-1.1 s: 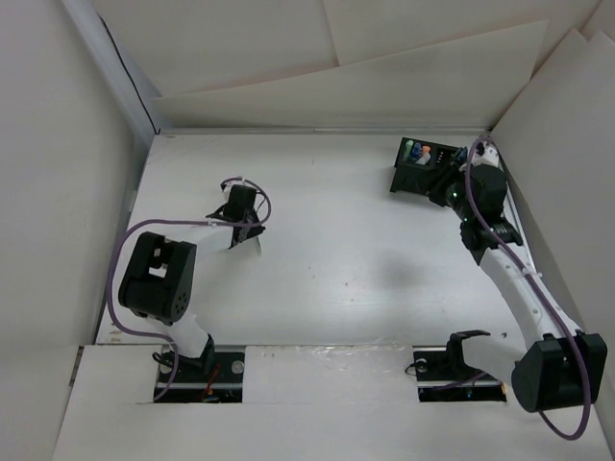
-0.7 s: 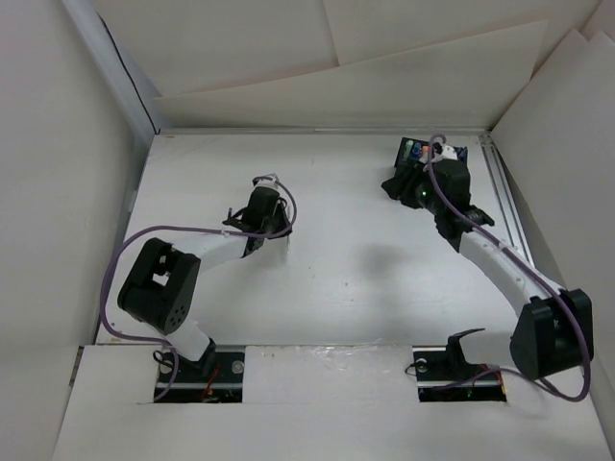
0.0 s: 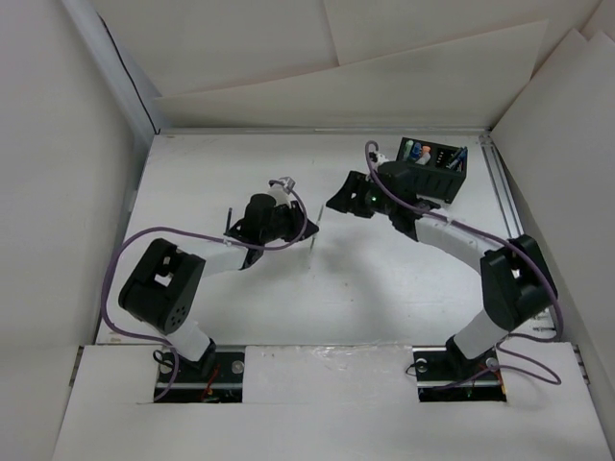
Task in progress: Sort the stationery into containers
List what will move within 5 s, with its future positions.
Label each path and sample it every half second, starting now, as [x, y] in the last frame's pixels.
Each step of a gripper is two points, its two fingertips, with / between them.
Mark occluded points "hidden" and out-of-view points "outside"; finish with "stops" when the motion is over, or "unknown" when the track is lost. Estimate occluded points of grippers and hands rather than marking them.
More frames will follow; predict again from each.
white pen: [316, 228] [322, 230] [342, 214] [428, 150] hidden hidden hidden [455, 159] stops
dark blue pen: [229, 224] [229, 224] [229, 224] [229, 224] hidden hidden hidden hidden [229, 224] [232, 224] [246, 226]
left gripper: [318, 227]/[315, 231] [325, 226]/[322, 230] [332, 225]/[329, 229] [332, 225]/[329, 230] [323, 223]/[318, 229] [294, 216]/[286, 222] [263, 214]/[250, 222] [251, 220]/[233, 231] [249, 222]/[228, 231] [251, 223]/[231, 232] [260, 226]/[246, 233]
right gripper: [327, 203]/[338, 210] [320, 208]/[329, 213] [341, 192]/[349, 197] [437, 132]/[442, 140] [455, 123]/[460, 132] [442, 146]/[448, 157] [438, 172]/[443, 183] [429, 188]/[436, 197] [438, 186]/[445, 198] [438, 175]/[443, 195] [430, 177]/[437, 196]

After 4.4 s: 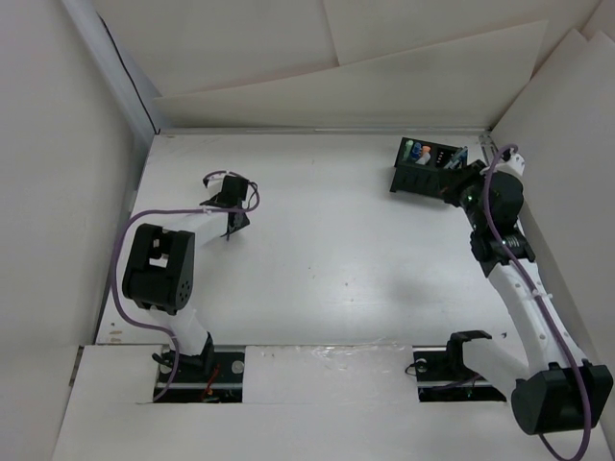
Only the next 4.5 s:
dark blue pen: [229, 224] [243, 226] [257, 228] [307, 229] [327, 225] [353, 209] [416, 165] [469, 131] hidden hidden
left gripper: [249, 223]/[228, 231] [258, 226]/[243, 232] [267, 228]/[257, 233] [310, 227]/[305, 232] [328, 225]/[324, 230] [333, 228]/[328, 233] [338, 230]/[333, 236] [343, 232]/[337, 238] [337, 228]/[331, 234] [328, 224]/[323, 230]
right gripper: [440, 174]/[444, 195] [432, 177]/[438, 196] [423, 179]/[432, 197] [351, 196]/[362, 204] [326, 205]/[337, 210] [350, 188]/[359, 194] [417, 149]/[424, 156] [475, 117]/[479, 128] [455, 128]/[468, 139] [438, 140]/[451, 150]

